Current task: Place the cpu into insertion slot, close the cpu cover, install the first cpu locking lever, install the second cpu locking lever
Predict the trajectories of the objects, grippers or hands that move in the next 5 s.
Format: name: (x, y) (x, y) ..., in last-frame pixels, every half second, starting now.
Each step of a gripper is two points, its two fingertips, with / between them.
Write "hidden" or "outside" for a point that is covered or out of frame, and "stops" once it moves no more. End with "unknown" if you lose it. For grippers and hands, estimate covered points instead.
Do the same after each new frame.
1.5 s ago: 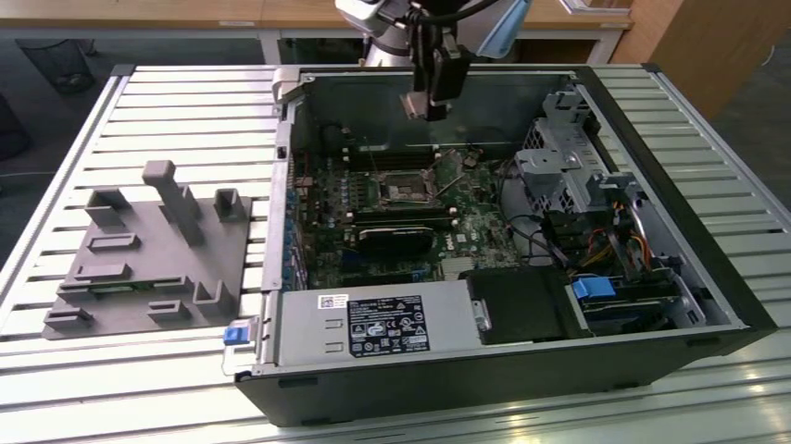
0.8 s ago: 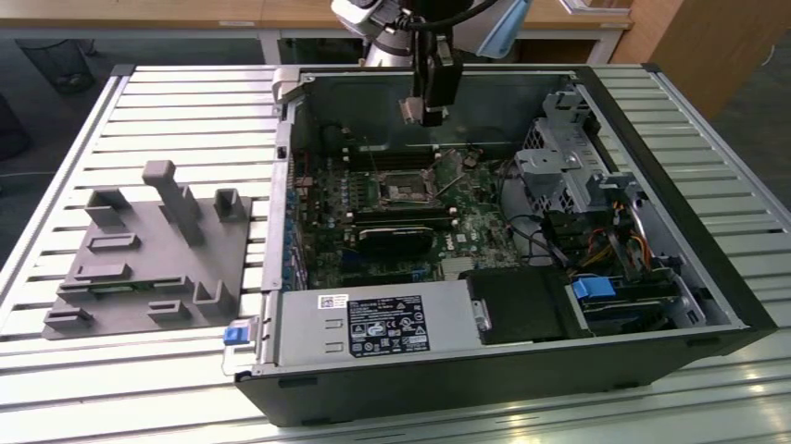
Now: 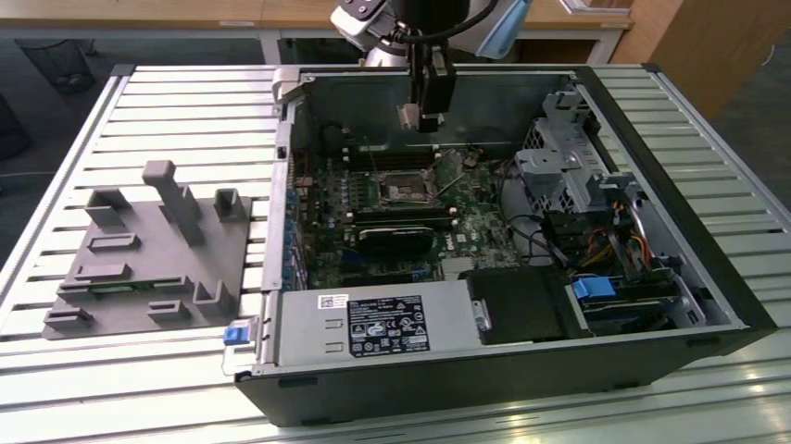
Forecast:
silver CPU chip: (410, 116) (410, 119) (410, 123) (409, 126) (409, 130) (409, 132) stops
gripper: (425, 148)/(418, 124) (424, 153)/(417, 129) (423, 157)/(417, 133) (423, 160)/(416, 135) (422, 161)/(416, 137) stops

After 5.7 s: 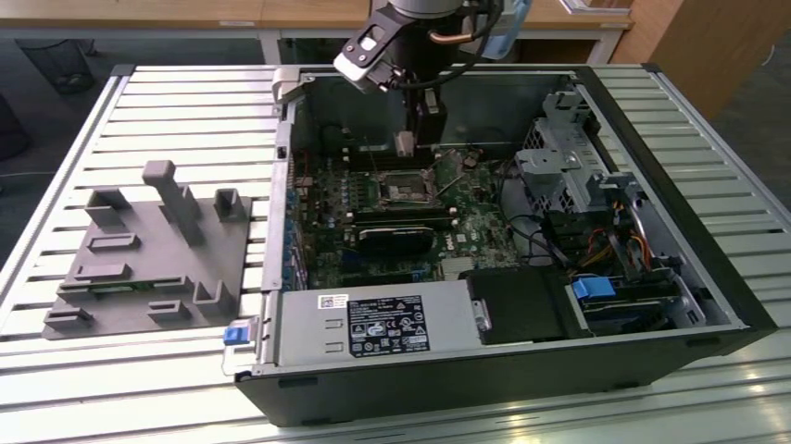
silver CPU chip: (407, 143) (406, 145) (406, 147) (406, 149) (406, 151) (405, 152) (405, 153) (405, 155) (405, 157) stops
gripper: (420, 172)/(413, 148) (419, 176)/(413, 152) (419, 177)/(413, 154) (419, 177)/(413, 154) (419, 178)/(412, 155) (419, 179)/(412, 155) (419, 180)/(412, 157) (419, 181)/(412, 157) (419, 183)/(412, 159) (418, 187)/(411, 164) (417, 190)/(412, 167)

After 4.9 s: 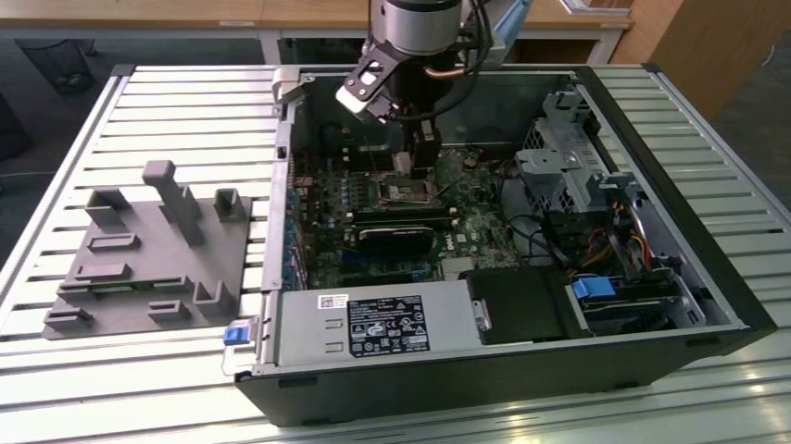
silver CPU chip: (404, 162) (404, 163) (403, 163) (403, 164) (403, 164) (403, 164) (403, 166) (402, 169) (402, 173) stops

